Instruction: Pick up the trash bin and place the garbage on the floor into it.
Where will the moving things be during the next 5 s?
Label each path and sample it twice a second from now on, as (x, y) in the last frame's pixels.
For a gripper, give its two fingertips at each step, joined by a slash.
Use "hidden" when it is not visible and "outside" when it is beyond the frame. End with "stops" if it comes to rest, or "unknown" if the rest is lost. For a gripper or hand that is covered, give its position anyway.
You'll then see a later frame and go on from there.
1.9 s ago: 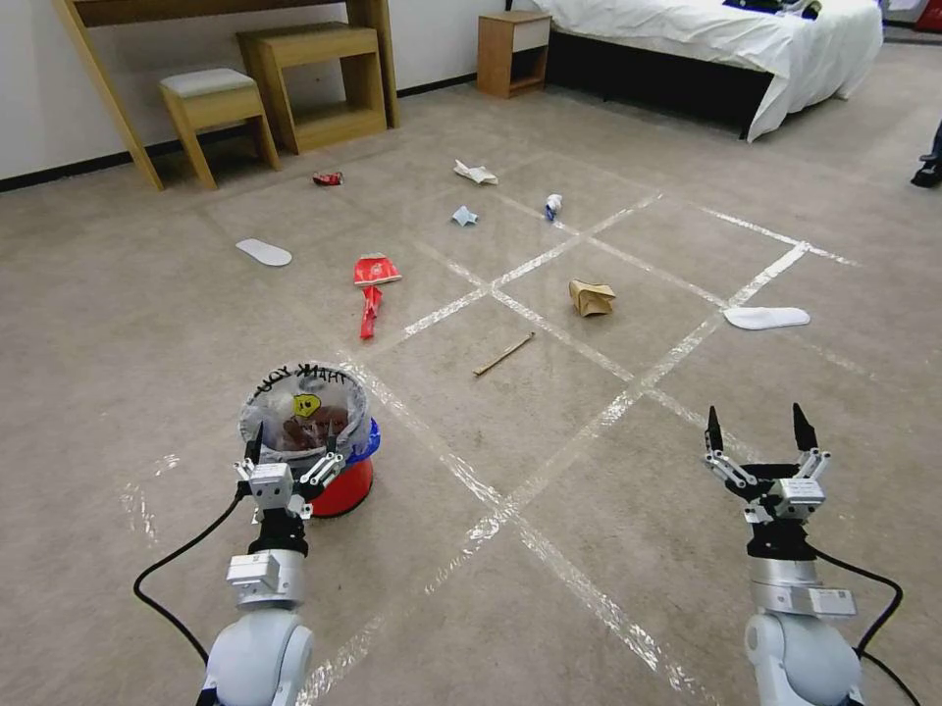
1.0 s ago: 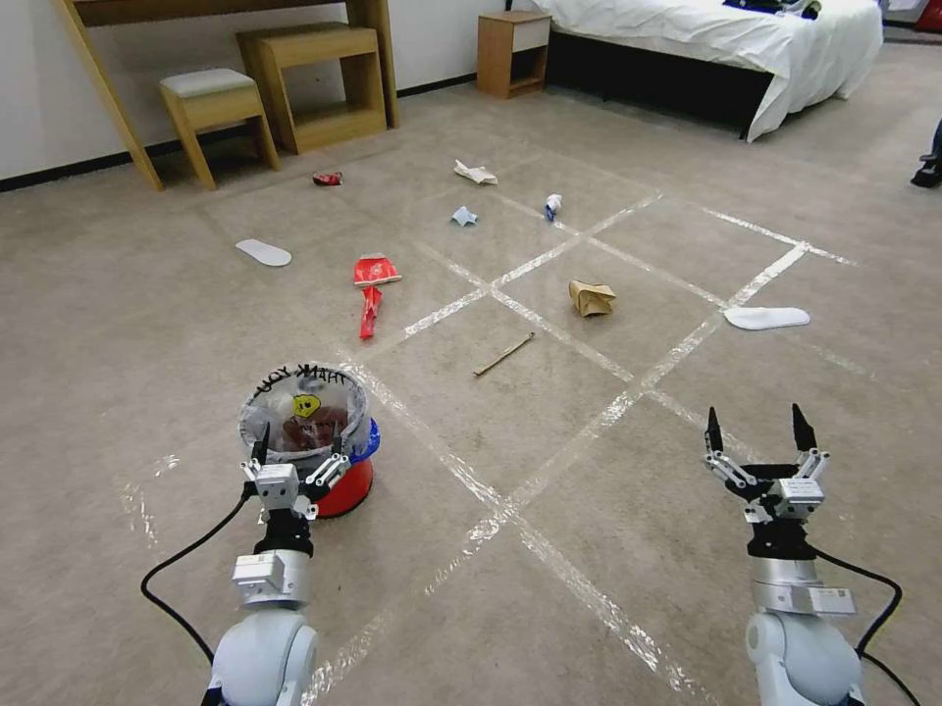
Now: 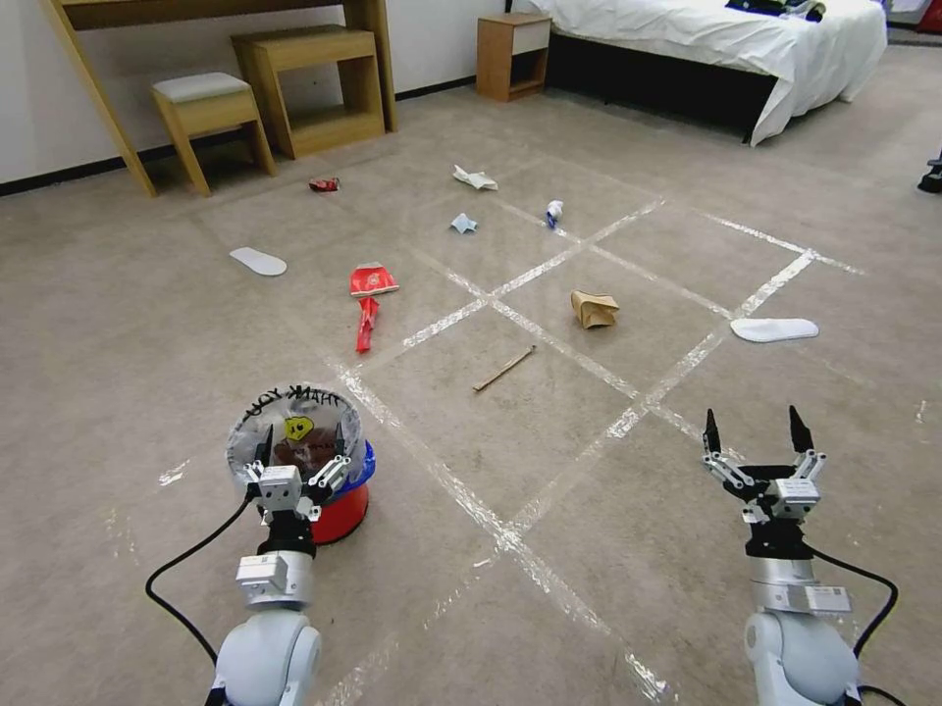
red trash bin with plastic liner: (300, 462) (296, 481) (289, 499) (285, 511) (281, 524) (277, 537) (277, 537) (277, 537) (277, 537) (280, 537) (285, 538)
thin brown stick: (505, 369) (506, 379) (506, 390) (507, 397) (507, 404) (508, 410) stops
robot's left gripper: (272, 433)/(341, 428) (272, 432)/(341, 427) (270, 431)/(339, 427) (266, 430)/(335, 425) (186, 413)/(263, 399) (100, 411)/(181, 394) (166, 461)/(232, 442) (177, 495)/(238, 475) (173, 527)/(234, 508) (186, 531)/(244, 512) (198, 537)/(255, 517)

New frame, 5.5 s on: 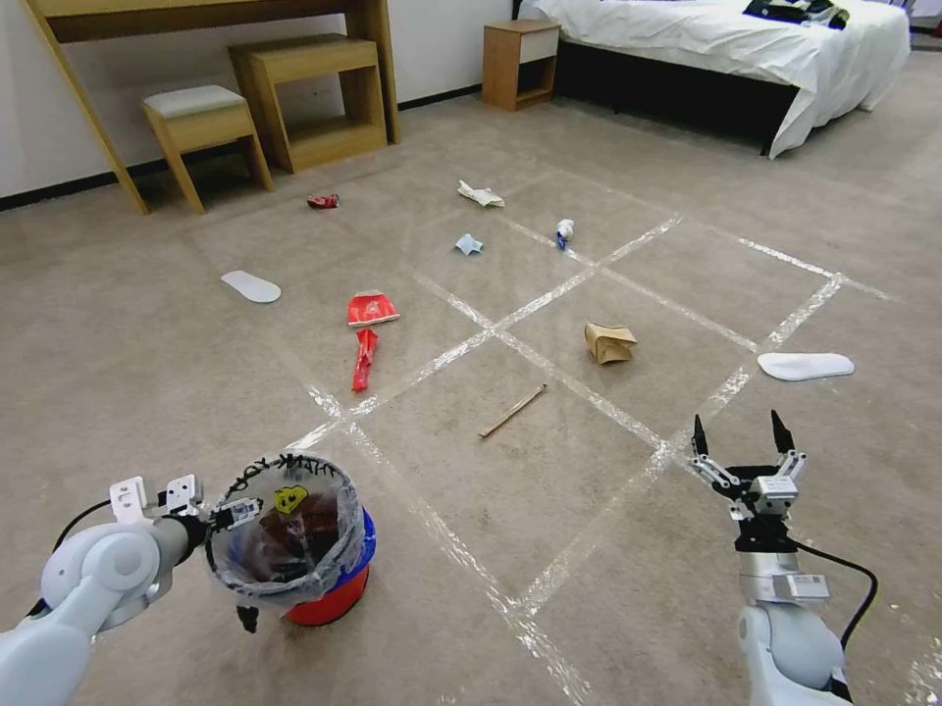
red trash bin with plastic liner: (290, 538) (291, 538) (299, 540) (315, 541) (327, 513) (299, 470) (261, 459) (264, 471) (277, 485) (282, 491) (284, 491)
robot's left gripper: (212, 538)/(269, 519) (225, 541)/(263, 528) (248, 541)/(255, 539) (263, 545)/(265, 544) (274, 516)/(275, 516) (233, 466)/(233, 466) (188, 461)/(189, 461) (191, 476)/(192, 475) (213, 490)/(213, 490) (220, 496)/(221, 496) (222, 495)/(223, 494)
robot's right gripper: (776, 415)/(699, 419) (781, 412)/(704, 415) (788, 411)/(710, 413) (791, 410)/(712, 411) (816, 415)/(734, 414) (833, 412)/(745, 410) (830, 409)/(741, 407) (836, 410)/(746, 407) (843, 413)/(753, 410) (835, 417)/(747, 414) (829, 417)/(743, 414)

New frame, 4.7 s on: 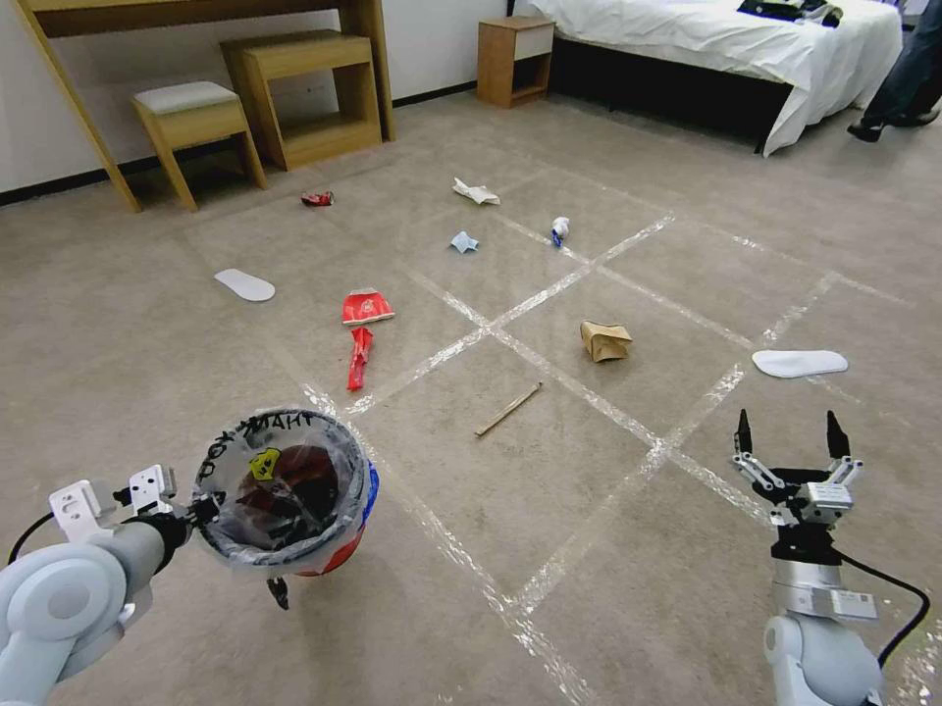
thin brown stick: (508, 410) (508, 412) (510, 422) (512, 440) (515, 458) (518, 479) (519, 500) (521, 526) (524, 556) (529, 592) (531, 609)
robot's right gripper: (832, 417)/(745, 414) (826, 417)/(741, 415) (821, 418)/(737, 416) stops

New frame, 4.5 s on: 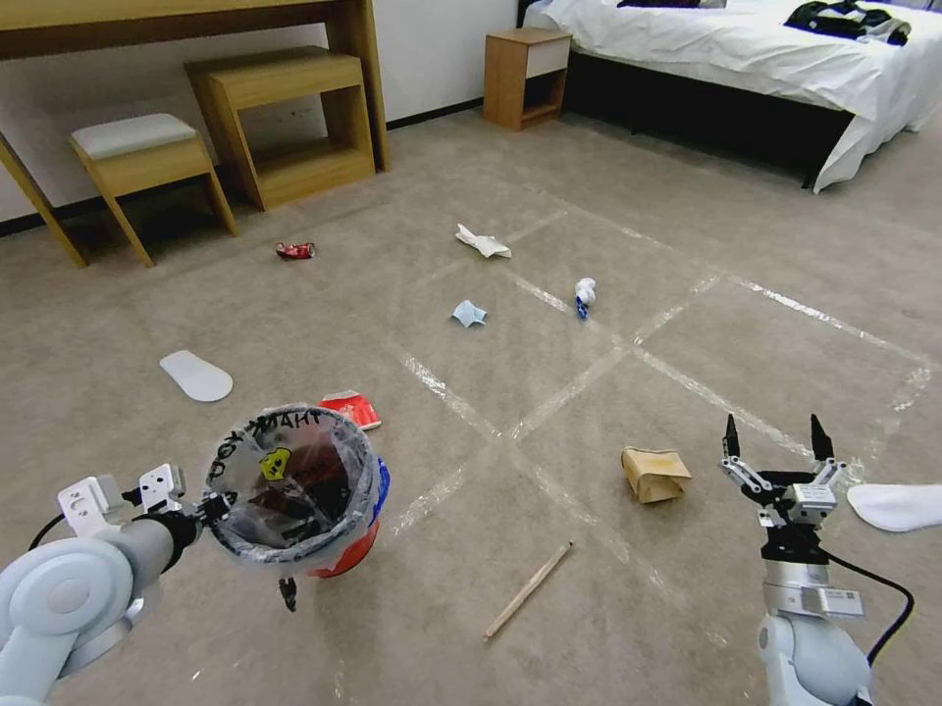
red trash bin with plastic liner: (296, 490) (296, 490) (296, 491) (301, 493) (306, 499) (305, 506) (299, 515) stops
thin brown stick: (528, 591) (531, 608) (533, 624) stops
robot's left gripper: (234, 497)/(234, 497) (233, 498)/(234, 497) (234, 498)/(235, 497) (243, 500)/(243, 499) (247, 504)/(247, 504) (247, 514)/(248, 513) (239, 529)/(239, 529) (233, 537)/(233, 537) (230, 543)/(230, 543) (235, 544)/(236, 544) (238, 541)/(239, 541)
robot's right gripper: (816, 420)/(733, 419) (814, 421)/(731, 420) (811, 411)/(726, 418) (708, 460)/(671, 523) (682, 479)/(675, 549) (646, 479)/(655, 547) (584, 490)/(599, 554) (598, 520)/(623, 584) (561, 551)/(607, 603) (545, 571)/(596, 611) (547, 588)/(596, 629)

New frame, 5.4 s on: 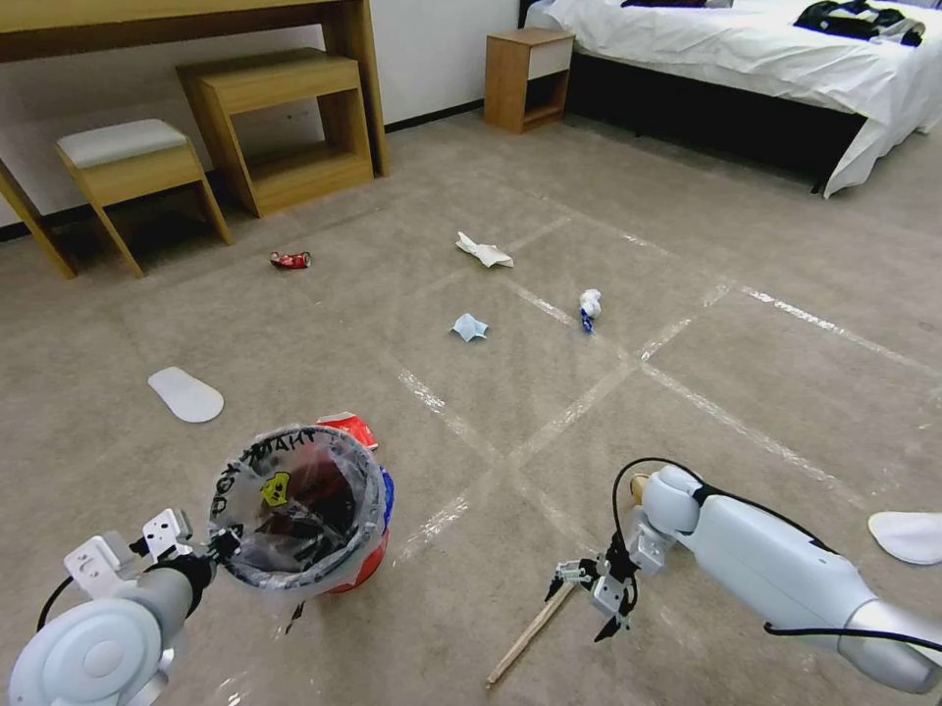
red trash bin with plastic liner: (300, 510) (304, 510) (307, 510) (310, 511) (312, 512) (315, 512) (320, 512) stops
robot's left gripper: (240, 529)/(241, 529) (245, 527)/(245, 526) (247, 528)/(247, 528) (251, 530)/(251, 530) (254, 531)/(254, 531) (256, 529)/(257, 529) (260, 530)/(261, 529) (265, 529)/(265, 529) stops
robot's right gripper: (548, 597)/(597, 638) (542, 592)/(590, 632) (540, 595)/(587, 634) (544, 599)/(590, 641) (536, 597)/(582, 638) (539, 601)/(577, 636) (545, 607)/(574, 634) (545, 608)/(573, 636) (525, 601)/(552, 627) (535, 601)/(549, 615) (542, 599)/(542, 599)

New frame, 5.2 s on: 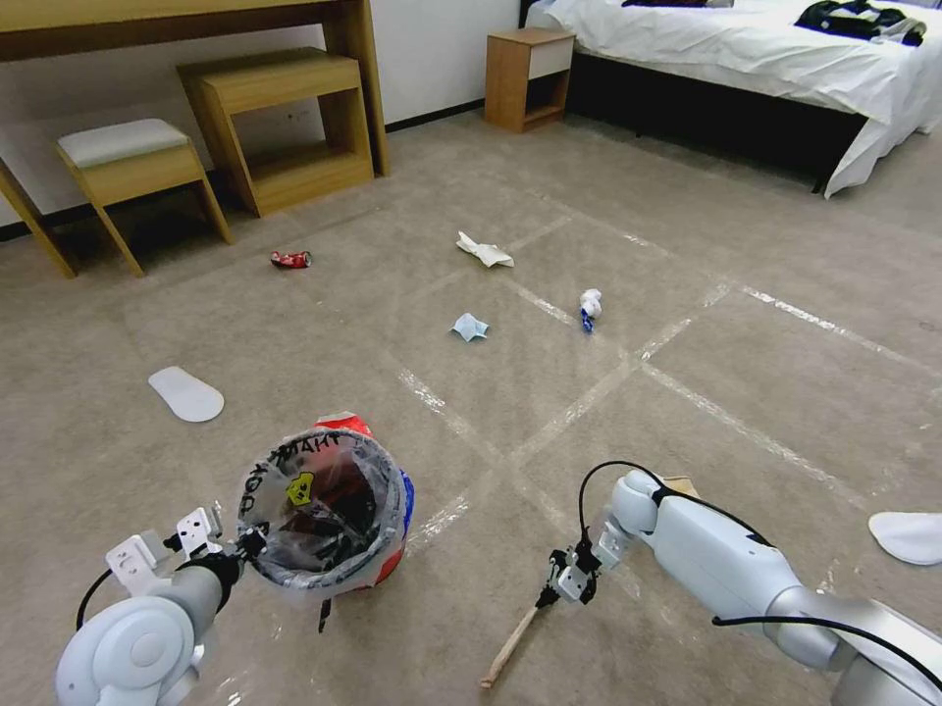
red trash bin with plastic liner: (325, 510) (325, 501) (325, 491) (338, 482) (354, 481) (351, 491) stops
thin brown stick: (521, 630) (540, 533) (560, 437) (523, 372) (399, 372) (328, 379) (322, 387) (306, 399) (317, 447) (334, 505) (333, 505)
robot's left gripper: (266, 527)/(267, 527) (265, 526)/(265, 525) (261, 512)/(262, 511) (282, 495)/(282, 495) (296, 494)/(297, 494) (293, 506)/(294, 505) (295, 508)/(296, 507) (299, 503)/(299, 502) stops
robot's right gripper: (540, 603)/(540, 603) (523, 542)/(523, 542) (585, 432)/(585, 432) (561, 381)/(561, 382) (391, 412)/(390, 412) (353, 414)/(353, 414) (343, 420)/(343, 420) (331, 430)/(331, 430) (325, 434)/(325, 434) (330, 428)/(315, 460) (341, 413)/(314, 477)

